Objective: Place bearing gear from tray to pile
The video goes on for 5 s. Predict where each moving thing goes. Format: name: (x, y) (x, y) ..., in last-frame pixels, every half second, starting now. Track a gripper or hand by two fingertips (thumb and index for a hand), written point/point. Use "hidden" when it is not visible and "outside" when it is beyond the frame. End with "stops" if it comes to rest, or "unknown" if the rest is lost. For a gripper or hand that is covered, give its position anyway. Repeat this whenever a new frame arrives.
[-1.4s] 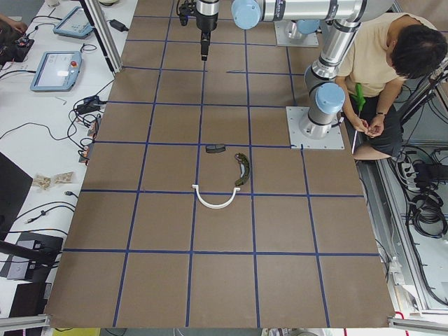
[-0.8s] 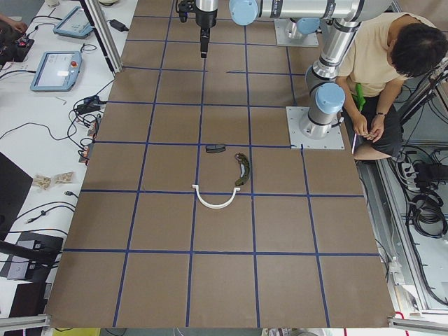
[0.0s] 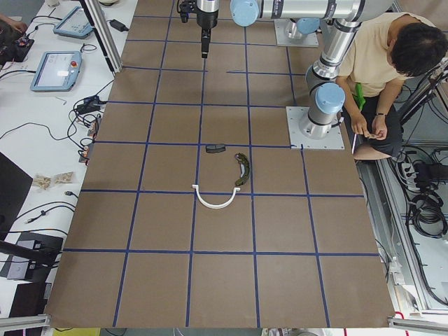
green-handled reacher tool: (355, 134) (355, 134) (355, 134) (355, 134) (355, 134) (357, 137) (359, 140) (372, 151) (390, 141) (409, 117) (428, 93)
hand (person in yellow shirt) on the left: (367, 131)/(368, 136) (368, 129)/(368, 135) (368, 127)/(367, 134) (370, 126)/(367, 133) (372, 124)/(369, 131) (371, 113)/(367, 122) (369, 97)/(364, 107) (373, 94)/(368, 105) (383, 93)/(379, 104) (396, 90)/(392, 99) (408, 87)/(406, 95)
hand (person in yellow shirt) on the right: (374, 133)/(372, 137) (373, 130)/(371, 135) (371, 128)/(370, 133) (371, 123)/(369, 128) (371, 114)/(368, 119) (374, 109)/(369, 115) (377, 106)/(371, 114) (376, 108)/(370, 116) (378, 100)/(373, 107) (383, 83)/(379, 90) (388, 67)/(386, 74)

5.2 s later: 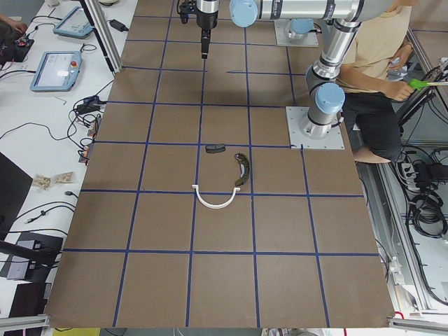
green-handled reacher tool: (435, 84) hidden hidden hidden hidden hidden hidden hidden hidden (445, 90) (444, 89)
hand (person in yellow shirt) on the left: (412, 86)/(411, 93) outside outside outside outside (447, 93)/(446, 102) (446, 92)/(446, 101) (446, 90)/(446, 98) (444, 90)/(445, 97) (442, 90)/(443, 97) (441, 89)/(443, 95)
robot's left gripper: (205, 59)/(206, 45) (205, 59)/(206, 45) (205, 59)/(206, 45) (205, 59)/(206, 45) (204, 57)/(205, 43) (209, 59)/(210, 46) (216, 69)/(218, 57) (218, 76)/(219, 65) (216, 77)/(218, 66) (215, 77)/(216, 68) (215, 75)/(215, 71)
robot's right gripper: (218, 2)/(218, 0) (209, 43)/(210, 42) (211, 68)/(212, 66) (204, 56)/(207, 50) (203, 6)/outside outside outside outside outside outside outside

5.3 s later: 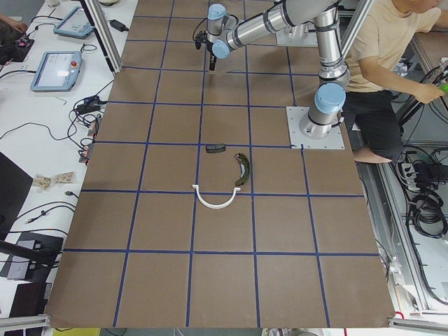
small black bearing gear: (211, 69) (205, 83) (200, 97) (201, 123) (203, 149) (205, 165) (207, 163) stops
green-handled reacher tool: (444, 88) hidden hidden hidden hidden hidden hidden hidden hidden hidden (445, 78)
hand (person in yellow shirt) on the left: (440, 87)/(442, 94) outside outside outside outside outside outside outside outside outside (441, 78)/(443, 85)
robot's left gripper: (212, 71)/(213, 68) (203, 80)/(203, 76) (201, 104)/(202, 100) (203, 135)/(204, 130) (208, 158)/(209, 152) (205, 164)/(207, 156) (194, 136)/(196, 120) (192, 87)/(193, 73) (204, 75)/(206, 63) (209, 79)/(210, 67) (209, 80)/(209, 69)
robot's right gripper: outside outside (216, 8)/(215, 7) (207, 44)/(207, 43) (208, 65)/(208, 62) (199, 49)/(200, 40) outside outside outside stops

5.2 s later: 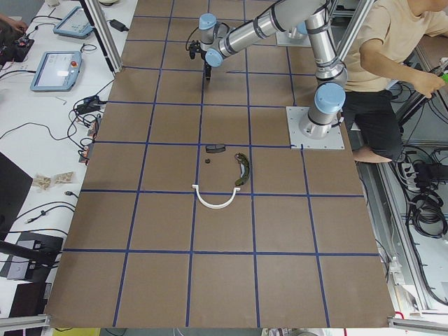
small black bearing gear: (208, 76) (204, 78) (200, 80) (196, 82) (197, 115) (198, 148) (198, 169) stops
green-handled reacher tool: (445, 78) (442, 83) (439, 87) (437, 92) (438, 88) (439, 84) (442, 75) (443, 80) hidden hidden hidden
hand (person in yellow shirt) on the left: (441, 78)/(443, 85) (436, 81)/(436, 88) (431, 84)/(430, 92) (426, 87)/(423, 95) (429, 83)/(425, 91) (433, 78)/(428, 87) (437, 68)/(434, 78) (440, 73)/(436, 84) outside outside outside
bystander's hand: (25, 27)/(24, 33) (25, 27)/(24, 33) (25, 27)/(24, 33) (25, 27)/(24, 33) (26, 25)/(25, 30) (26, 23)/(27, 28) (25, 16)/(27, 21) (24, 12)/(28, 18) stops
robot's left gripper: (208, 79)/(208, 69) (207, 77)/(207, 72) (205, 74)/(205, 71) (196, 83)/(196, 80) (197, 120)/(198, 116) (200, 157)/(201, 153) (200, 170)/(201, 165) (201, 172)/(203, 162) (195, 160)/(199, 145) (187, 90)/(191, 76) (203, 52)/(206, 40)

